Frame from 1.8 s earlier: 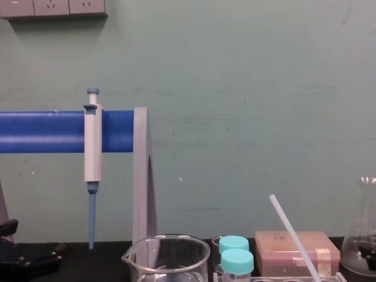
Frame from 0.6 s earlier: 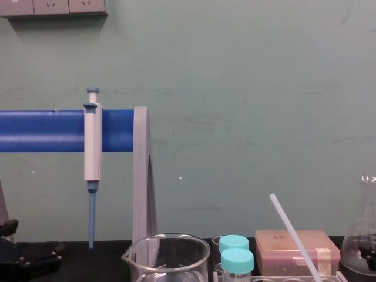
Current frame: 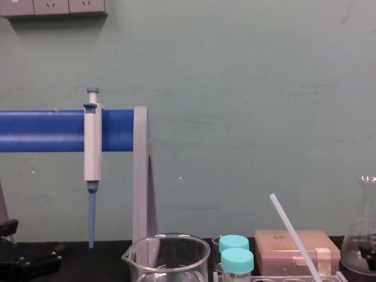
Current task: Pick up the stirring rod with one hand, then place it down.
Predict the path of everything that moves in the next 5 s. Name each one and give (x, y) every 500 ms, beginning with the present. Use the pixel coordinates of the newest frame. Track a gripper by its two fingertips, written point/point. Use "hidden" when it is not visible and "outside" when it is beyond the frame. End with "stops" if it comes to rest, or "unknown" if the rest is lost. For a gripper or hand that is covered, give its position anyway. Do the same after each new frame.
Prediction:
translucent white stirring rod: (311, 268) (311, 268) (311, 268) (311, 268) (311, 268) (311, 268) (311, 268) (312, 268) (313, 246) (315, 193) (318, 140)
right gripper: (370, 263)/(361, 248) (362, 215)/(372, 217) (327, 206)/(355, 198) (296, 235)/(326, 219) (276, 246)/(307, 229) (278, 244)/(304, 229) (282, 240)/(299, 230) (289, 238)/(297, 232) (296, 214)/(300, 211) (305, 158)/(308, 155) (313, 102)/(316, 100)

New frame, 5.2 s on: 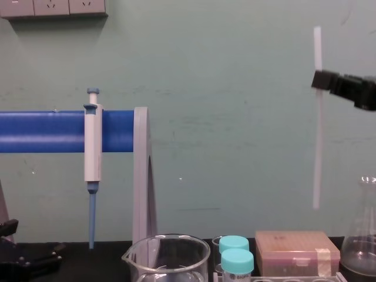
translucent white stirring rod: (319, 118) (319, 103) (316, 106) (315, 109) (314, 110) (312, 112) (311, 114) (310, 114) (311, 114) (315, 121) (331, 159)
right gripper: (317, 80)/(320, 78) (317, 66)/(320, 63) (314, 69)/(317, 67) (312, 72)/(315, 69) (311, 73)/(314, 70) (309, 75)/(312, 72) (308, 77)/(311, 74) (307, 77)/(310, 74) (307, 77)/(310, 75) (312, 83)/(314, 80) (327, 120)/(331, 117)

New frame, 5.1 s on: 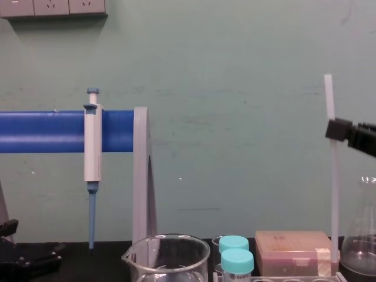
translucent white stirring rod: (334, 169) (330, 190) (332, 214) (329, 234) (328, 246) (328, 254) (328, 262) (322, 266) (311, 269) stops
right gripper: (330, 129)/(335, 126) (327, 152)/(333, 148) (326, 177)/(332, 173) (323, 195)/(328, 191) (321, 207)/(326, 203) (319, 216)/(325, 211) (318, 224)/(324, 220) (314, 230)/(324, 221) (306, 234)/(325, 216) (323, 206)/(355, 191) (342, 245)/(369, 238)

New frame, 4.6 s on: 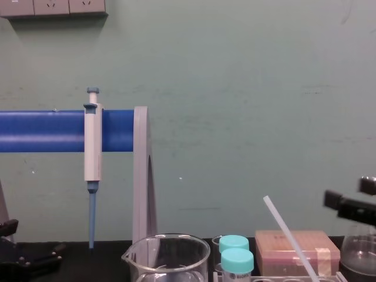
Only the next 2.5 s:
right gripper: (328, 199)/(363, 185) (346, 257)/(371, 251) (350, 266)/(371, 262) (351, 262)/(370, 259) stops

